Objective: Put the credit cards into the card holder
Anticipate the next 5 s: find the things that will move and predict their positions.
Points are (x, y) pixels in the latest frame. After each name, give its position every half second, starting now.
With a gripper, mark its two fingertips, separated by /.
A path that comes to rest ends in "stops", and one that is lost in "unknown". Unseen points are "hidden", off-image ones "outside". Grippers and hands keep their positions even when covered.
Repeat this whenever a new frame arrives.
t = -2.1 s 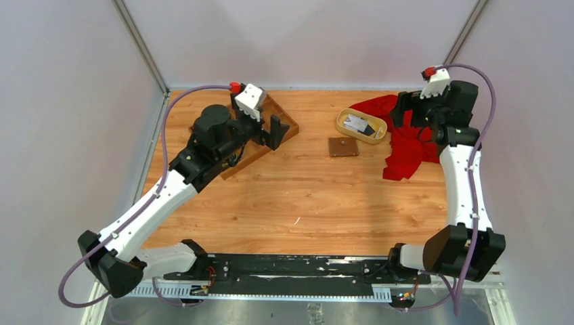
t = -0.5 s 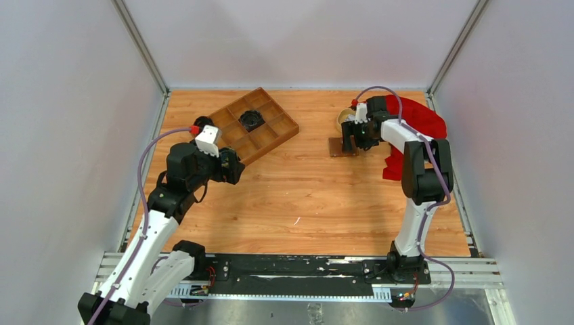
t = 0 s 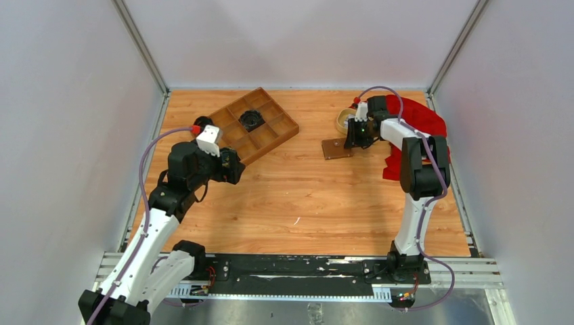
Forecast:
brown leather card holder: (337, 148) (324, 170) (321, 194) (318, 218) (317, 226) (317, 222) (315, 218) (314, 214) (314, 213) (314, 212) hidden
robot's left gripper: (220, 158)/(244, 165) (232, 160)/(254, 171) (262, 181)/(276, 188) (278, 207)/(290, 210) (284, 211)/(292, 212) (288, 215)/(295, 217) (293, 217)/(301, 219) (301, 216)/(308, 218) (304, 216)/(306, 216) stops
robot's right gripper: (345, 147)/(349, 147) (333, 163)/(333, 163) (322, 207)/(321, 197) (328, 227)/(320, 216) (315, 228)/(309, 222) (317, 222)/(311, 215) (316, 217)/(312, 211) (312, 215)/(309, 212) (312, 214)/(310, 212) (312, 212)/(309, 208) (311, 207)/(311, 207)

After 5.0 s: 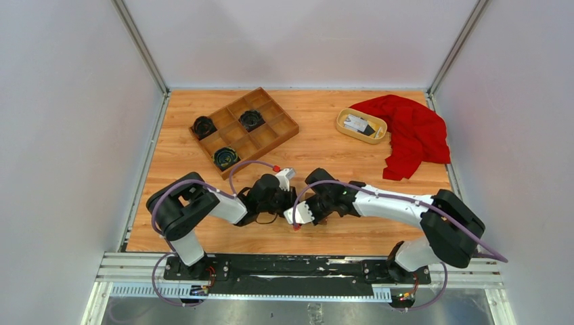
robot's left gripper: (307, 214)/(308, 214) (309, 214)/(310, 214) (298, 215)/(304, 217) (290, 200)/(300, 206) (270, 185)/(288, 194) (290, 193)/(310, 206) (295, 194)/(318, 206) (291, 197)/(313, 207) (297, 200)/(311, 206) (301, 202)/(307, 205) (300, 202)/(300, 202)
robot's right gripper: (311, 206)/(311, 206) (305, 194)/(305, 194) (299, 194)/(299, 193) (316, 188)/(315, 180) (326, 187)/(326, 181) (336, 188)/(337, 181) (339, 186)/(340, 180) (339, 186)/(340, 181) (339, 187)/(340, 181) (339, 187)/(340, 181) (335, 189)/(336, 183)

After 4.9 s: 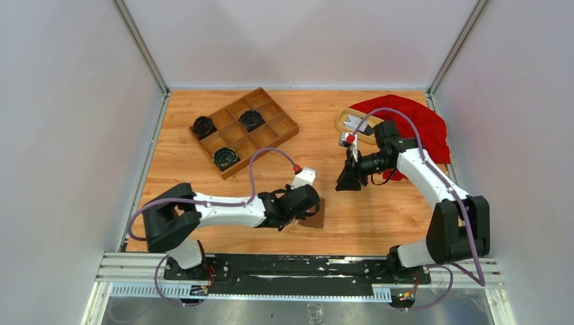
brown leather card holder: (312, 212) (315, 202) (314, 202) (298, 202) (298, 204) (297, 206) (294, 210) (291, 212) stops
robot's left gripper: (301, 203)/(301, 203) (311, 188)/(311, 188) (302, 186)/(302, 186) (274, 202)/(274, 202) (278, 200)/(278, 200) (292, 193)/(292, 193) (279, 203)/(280, 203) (283, 198)/(283, 198) (283, 199)/(283, 199) (277, 200)/(293, 205) (277, 213)/(297, 222)
robot's right gripper: (336, 189)/(337, 182) (324, 189)/(326, 185) (323, 187)/(326, 183) (320, 194)/(323, 190) (317, 195)/(320, 189) (315, 197)/(316, 191) (310, 204)/(312, 200) (306, 202)/(307, 199) (300, 200)/(303, 200) (294, 199)/(295, 199) (292, 199)/(292, 199)

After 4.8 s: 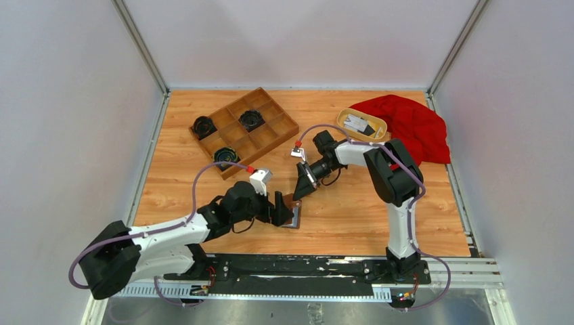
brown leather card holder: (289, 212) (290, 209) (288, 210) (290, 211) (293, 208) (302, 213) (306, 215) (308, 217) (308, 218) (305, 216) (302, 214)
robot's left gripper: (275, 207)/(293, 214) (275, 209)/(297, 216) (272, 208)/(295, 214) (281, 209)/(289, 211) (284, 206)/(286, 207) (291, 209)/(291, 209) (294, 210)/(294, 210) (294, 212)/(294, 212) (295, 212)/(296, 212) (293, 216)/(298, 217) (290, 216)/(302, 218)
robot's right gripper: (293, 200)/(293, 200) (290, 198)/(290, 199) (286, 203)/(286, 204) (284, 204)/(285, 205) (304, 186)/(304, 183) (326, 219)/(320, 205) (325, 219)/(324, 218) (320, 216)/(320, 216) (316, 215)/(315, 214) (310, 211)/(309, 207) (302, 204)/(302, 201)

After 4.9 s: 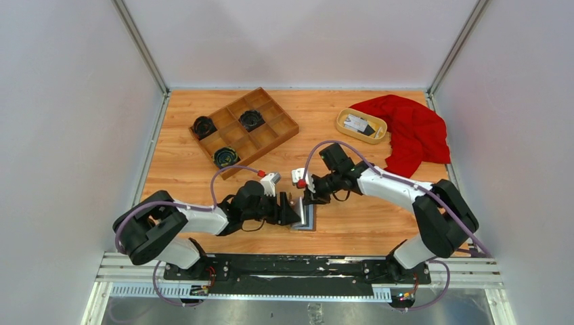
robot's left gripper: (291, 217)/(301, 218) (289, 216)/(303, 218) (291, 215)/(299, 216) (285, 213)/(292, 212) stops
robot's right gripper: (304, 204)/(303, 201) (293, 204)/(293, 202) (288, 210)/(288, 208) (298, 207)/(298, 203) (311, 222)/(307, 213) (310, 220)/(305, 209) (309, 221)/(304, 210) (308, 222)/(302, 208) (308, 220)/(303, 206) (300, 211)/(299, 198) (302, 196)/(305, 185)

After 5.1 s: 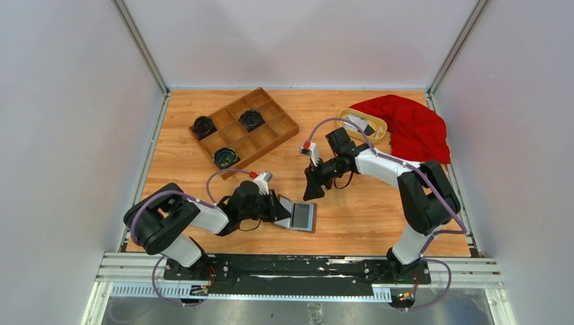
robot's left gripper: (290, 214)/(290, 214) (294, 212)/(295, 211) (295, 208)/(295, 208) (295, 207)/(296, 207) (296, 208)/(296, 207) (297, 207)/(298, 207) (297, 208)/(298, 207) (292, 209)/(295, 207) (279, 205)/(283, 203) (276, 197)/(280, 196) (288, 197)/(292, 197)
robot's right gripper: (304, 199)/(307, 190) (305, 193)/(308, 190) (313, 195)/(317, 197) (311, 202)/(317, 204) (309, 204)/(315, 206) (306, 203)/(311, 206) (297, 205)/(300, 207) (295, 207)/(298, 209) (294, 206)/(298, 209) (294, 204)/(297, 206) (297, 204)/(300, 204)

